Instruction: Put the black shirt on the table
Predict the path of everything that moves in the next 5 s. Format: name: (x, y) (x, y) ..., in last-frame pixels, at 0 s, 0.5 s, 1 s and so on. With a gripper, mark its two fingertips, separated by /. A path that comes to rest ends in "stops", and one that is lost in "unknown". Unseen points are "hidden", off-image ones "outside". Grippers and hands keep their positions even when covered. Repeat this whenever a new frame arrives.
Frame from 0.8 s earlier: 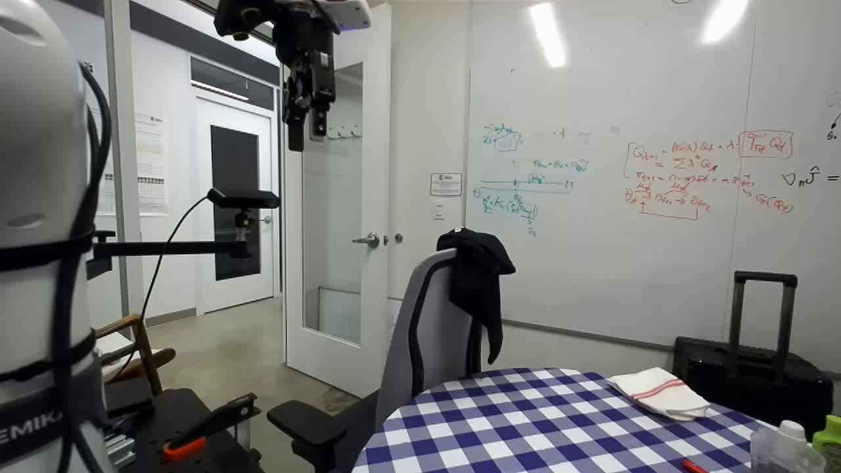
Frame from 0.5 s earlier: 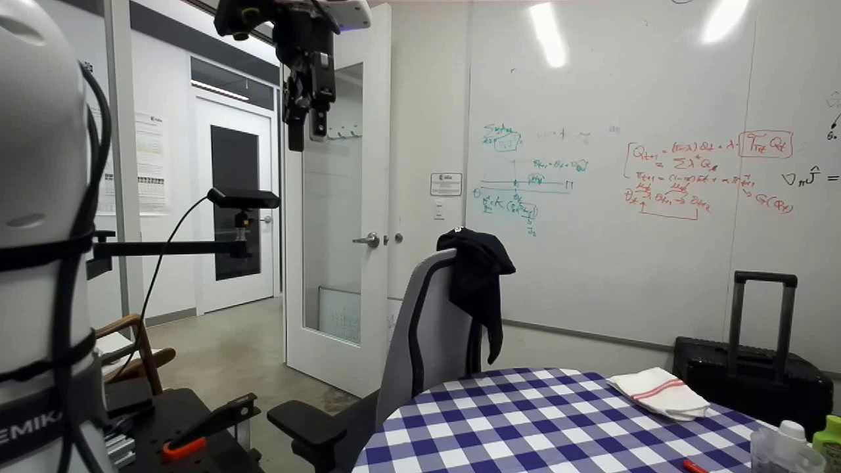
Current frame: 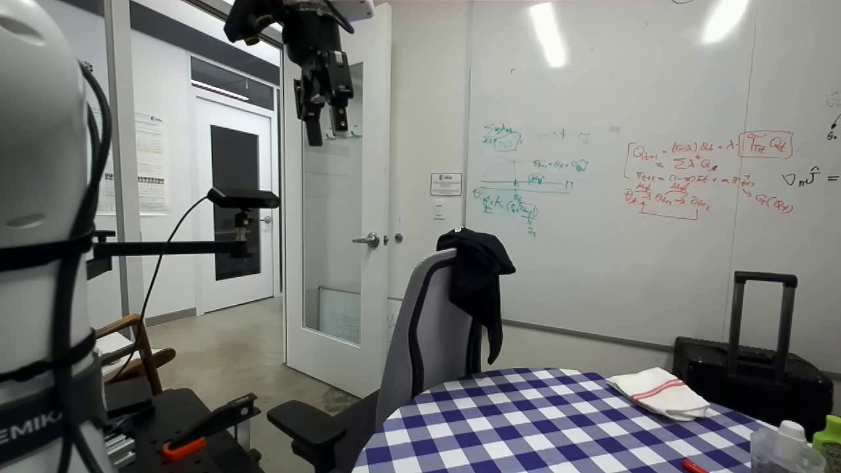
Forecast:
black shirt: (478, 282) (478, 282) (478, 282) (478, 282) (478, 282) (478, 283) (478, 284) (481, 278) (514, 257) (556, 238) (564, 256)
black robot gripper: (315, 145)/(340, 134) (363, 159)/(398, 143) (398, 164)/(432, 147) (418, 182)/(451, 167) (430, 210)/(459, 197) (443, 233)/(467, 223) (461, 238)/(467, 235) (481, 219)/(486, 217) (529, 147)/(534, 144) (570, 83)/(575, 79) (574, 92)/(579, 88)

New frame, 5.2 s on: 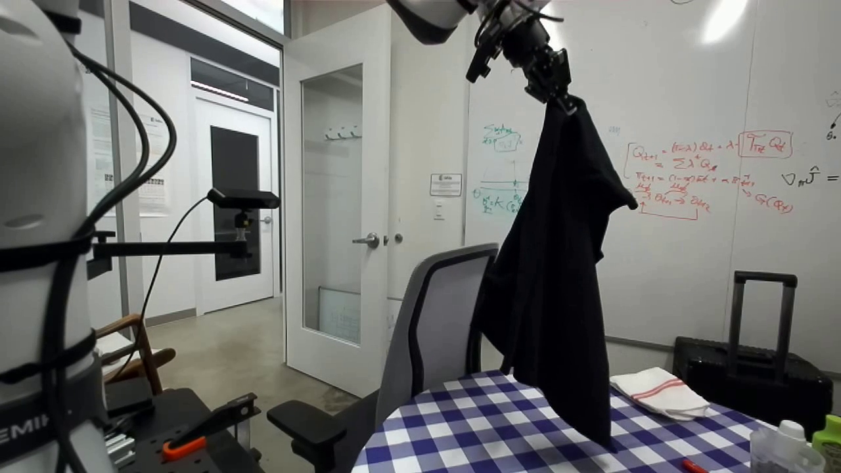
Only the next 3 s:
black shirt: (555, 273) (518, 325) (514, 365) (513, 405) (513, 439) stops
black robot gripper: (569, 113)/(574, 109) (530, 188)/(535, 185) (529, 224)/(535, 219) (531, 258)/(538, 249) (526, 283)/(535, 271) (482, 254)/(495, 245) (443, 229)/(461, 222)

